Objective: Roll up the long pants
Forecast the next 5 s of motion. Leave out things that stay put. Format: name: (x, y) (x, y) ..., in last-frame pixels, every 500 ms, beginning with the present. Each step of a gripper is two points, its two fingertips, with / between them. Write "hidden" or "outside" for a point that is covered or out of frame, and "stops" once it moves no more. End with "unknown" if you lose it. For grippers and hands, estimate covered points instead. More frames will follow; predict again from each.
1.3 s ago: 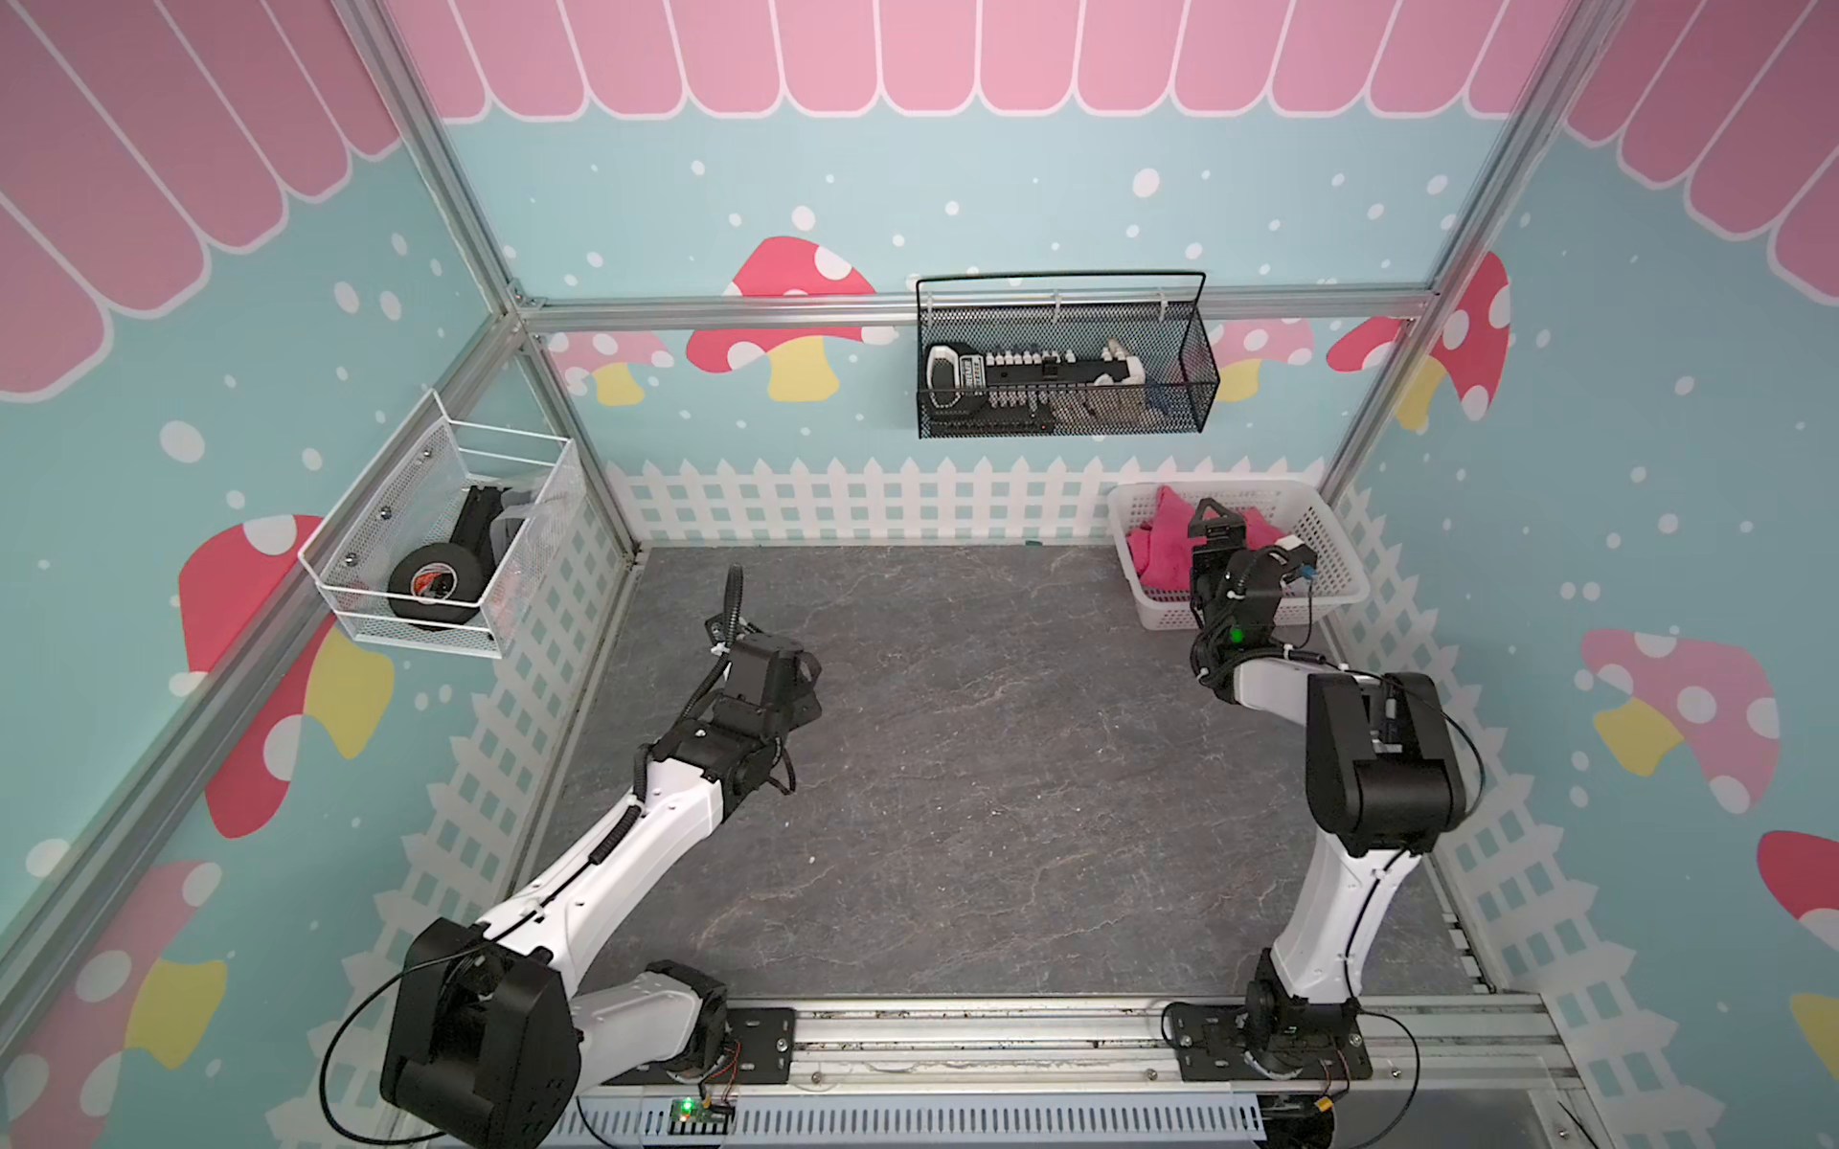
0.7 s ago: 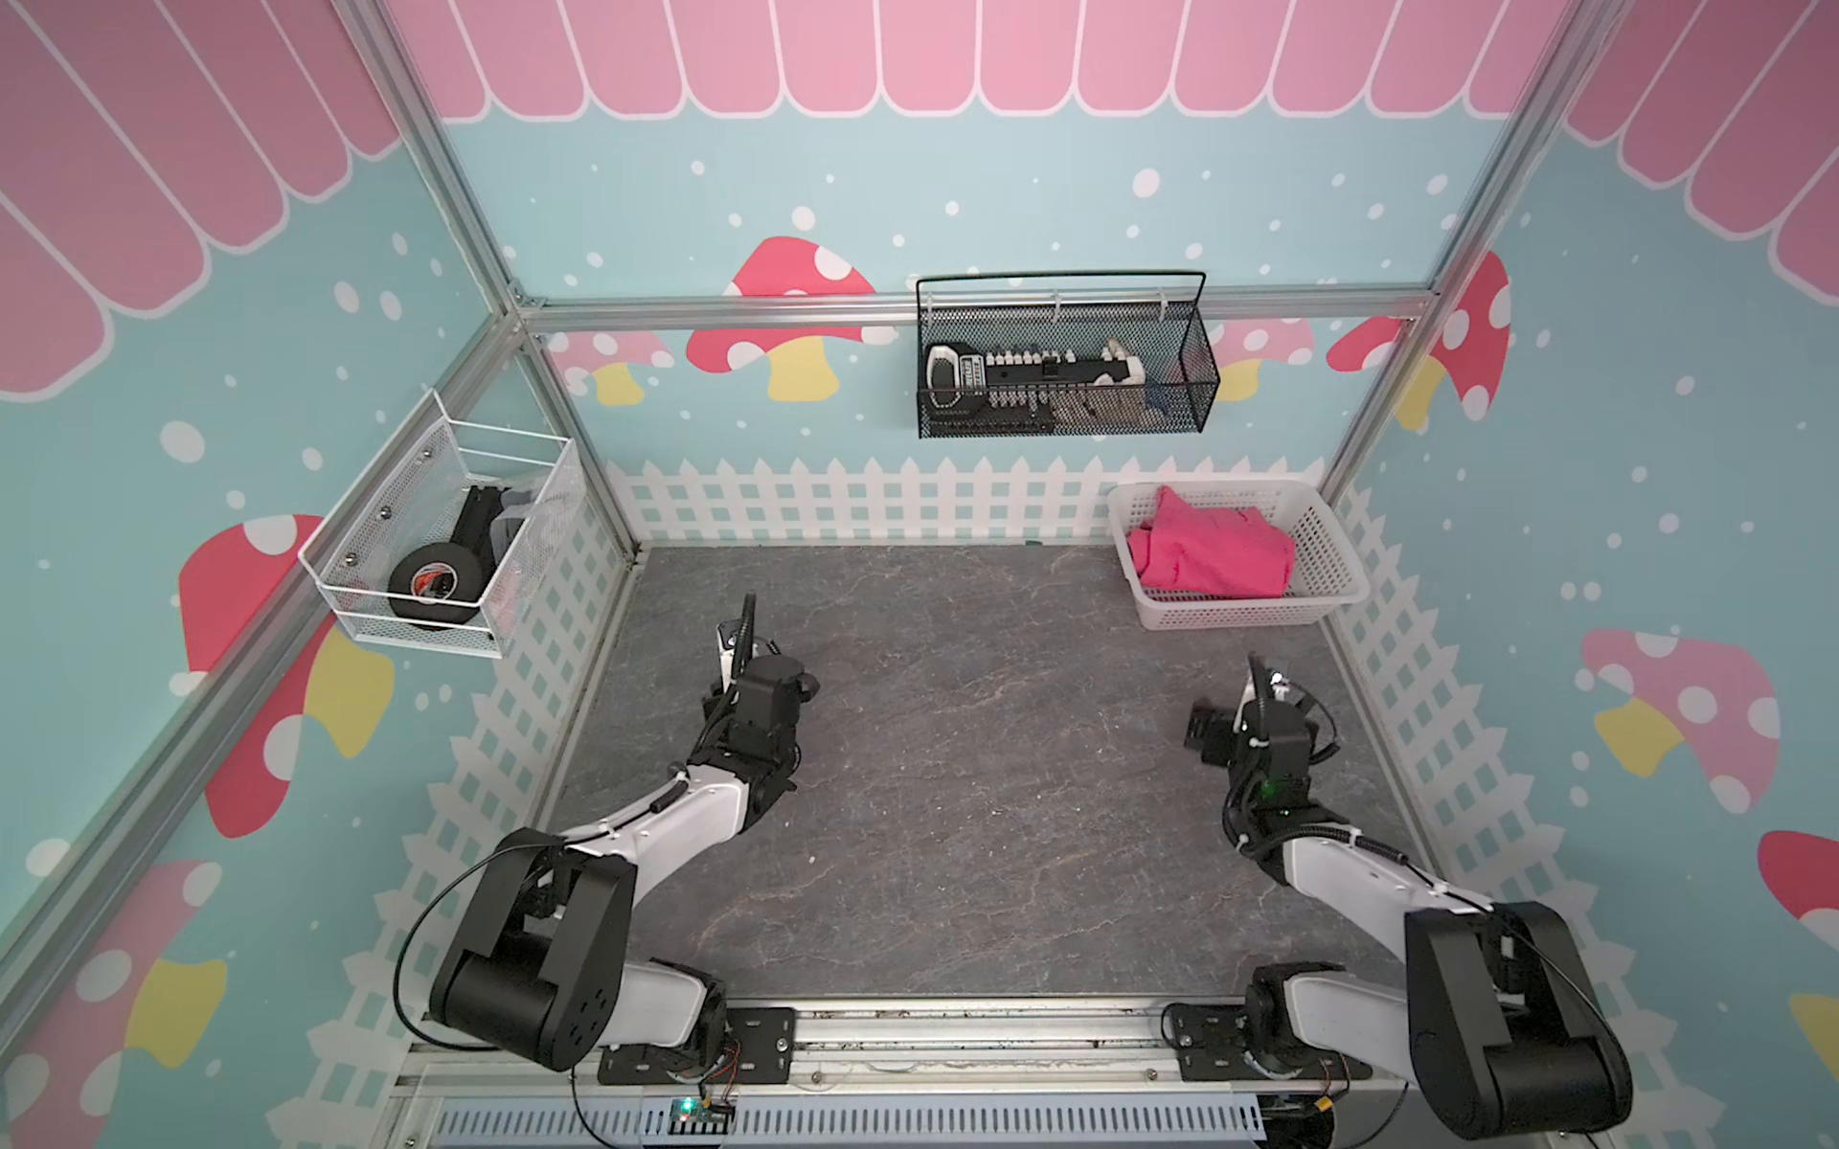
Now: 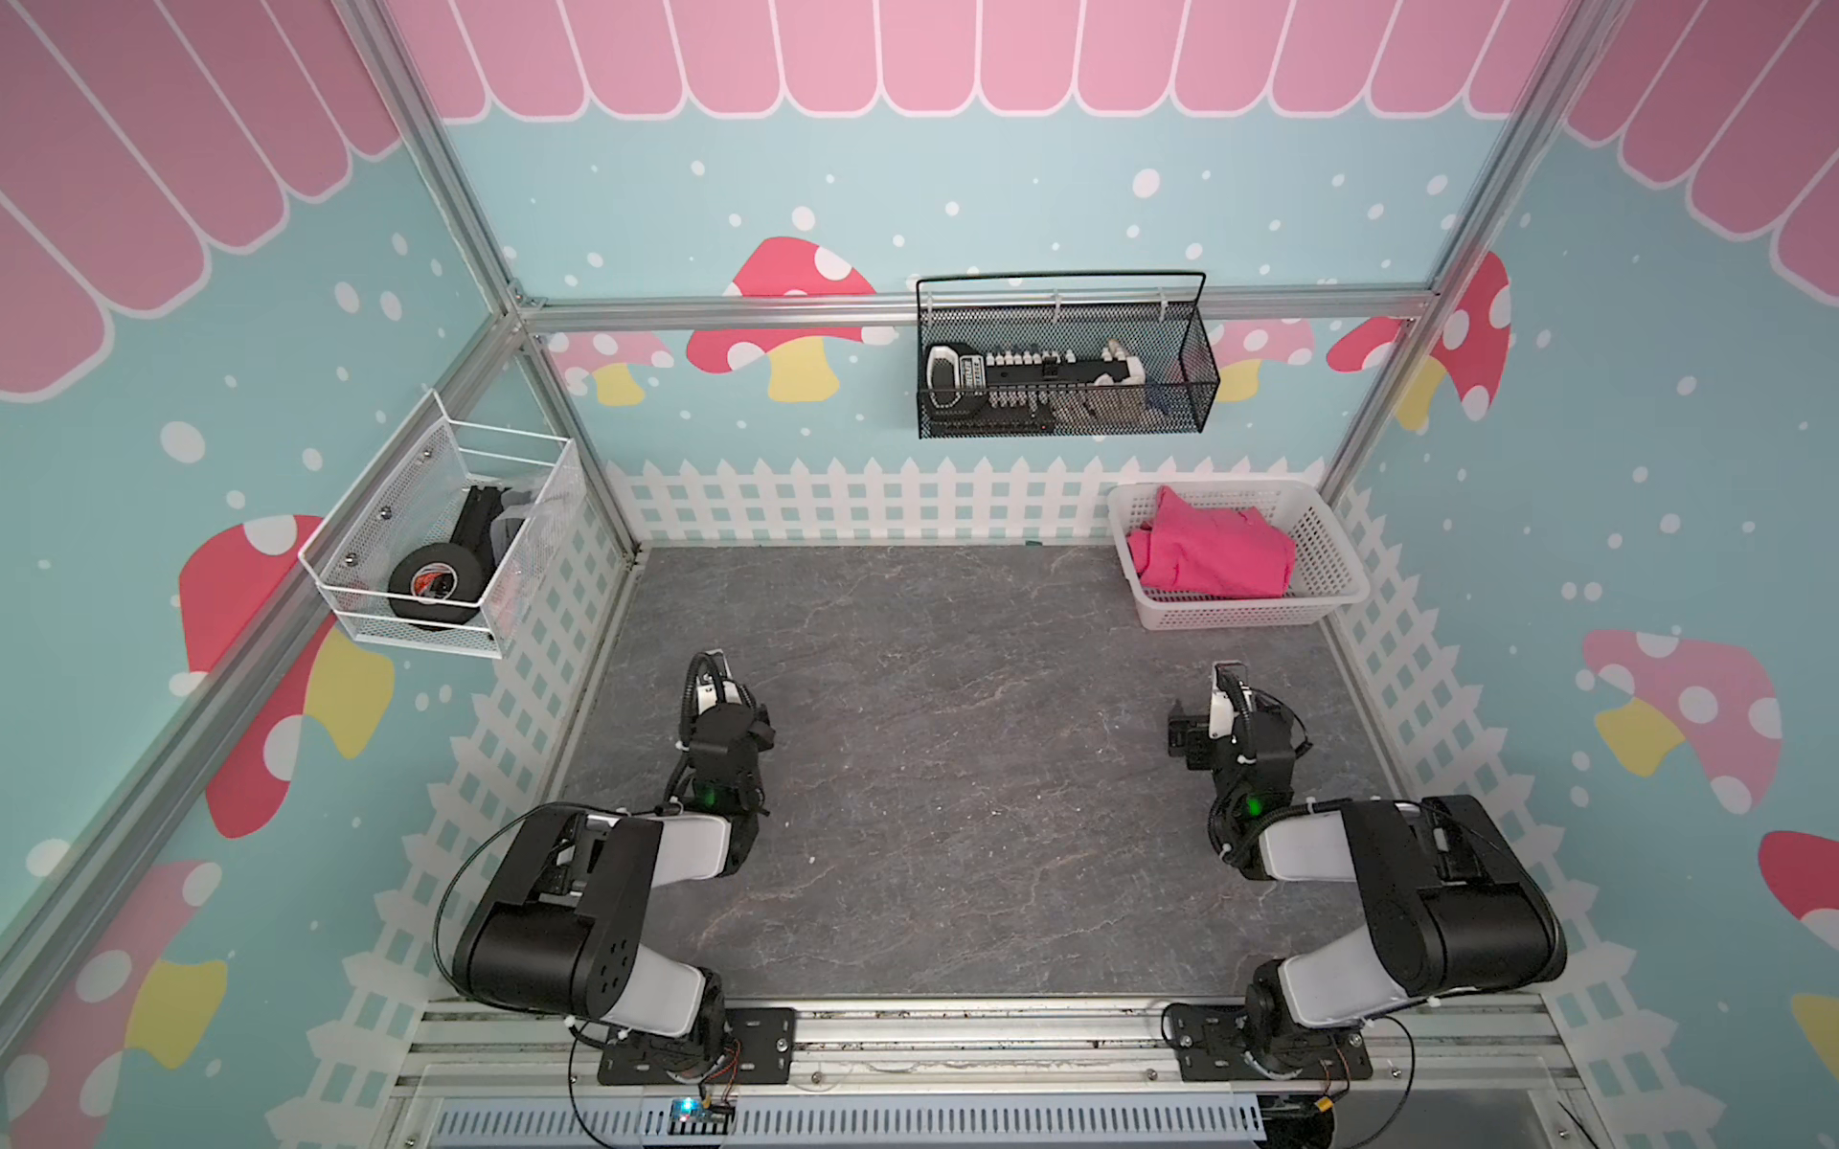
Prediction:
robot's left gripper: (713, 691)/(738, 686) (709, 690)/(777, 682) stops
robot's right gripper: (1179, 703)/(1251, 701) (1178, 702)/(1249, 700) (1178, 700)/(1249, 697) (1188, 697)/(1261, 699) (1185, 698)/(1257, 698) (1186, 700)/(1259, 701) (1192, 695)/(1265, 698) (1192, 695)/(1265, 698) (1226, 675)/(1311, 681) (1186, 730)/(1259, 725) (1182, 696)/(1254, 694)

